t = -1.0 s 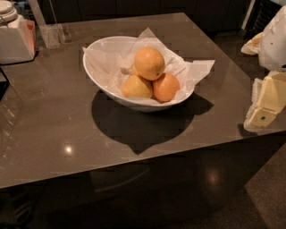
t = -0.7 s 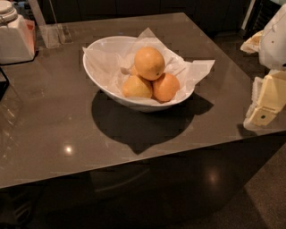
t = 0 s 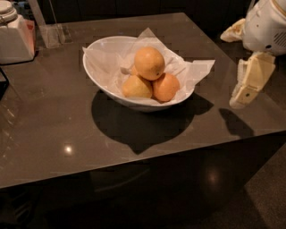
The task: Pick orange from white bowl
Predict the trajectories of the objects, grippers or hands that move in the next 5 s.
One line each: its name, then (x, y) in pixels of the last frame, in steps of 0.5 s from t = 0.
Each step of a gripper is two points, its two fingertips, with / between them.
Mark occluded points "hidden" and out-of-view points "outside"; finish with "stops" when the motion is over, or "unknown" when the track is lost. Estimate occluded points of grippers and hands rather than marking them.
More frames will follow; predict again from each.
robot gripper: (235, 106)/(222, 38) (217, 85)/(200, 25) (208, 79)/(191, 22) (198, 79)/(183, 27) (179, 81)/(165, 38) (170, 80)/(157, 41) (166, 80)/(153, 42) (159, 83)/(147, 45) (154, 88)/(143, 47) (149, 89)/(141, 48) (143, 84)/(140, 52)

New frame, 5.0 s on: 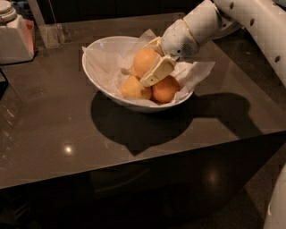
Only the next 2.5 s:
orange: (148, 64) (147, 65) (147, 66) (148, 65) (160, 69) (170, 73)
robot gripper: (143, 84)/(140, 52) (142, 83)/(139, 54) (142, 83)/(139, 55) (143, 84)/(140, 54) (153, 91)/(150, 55) (161, 98)/(159, 56)

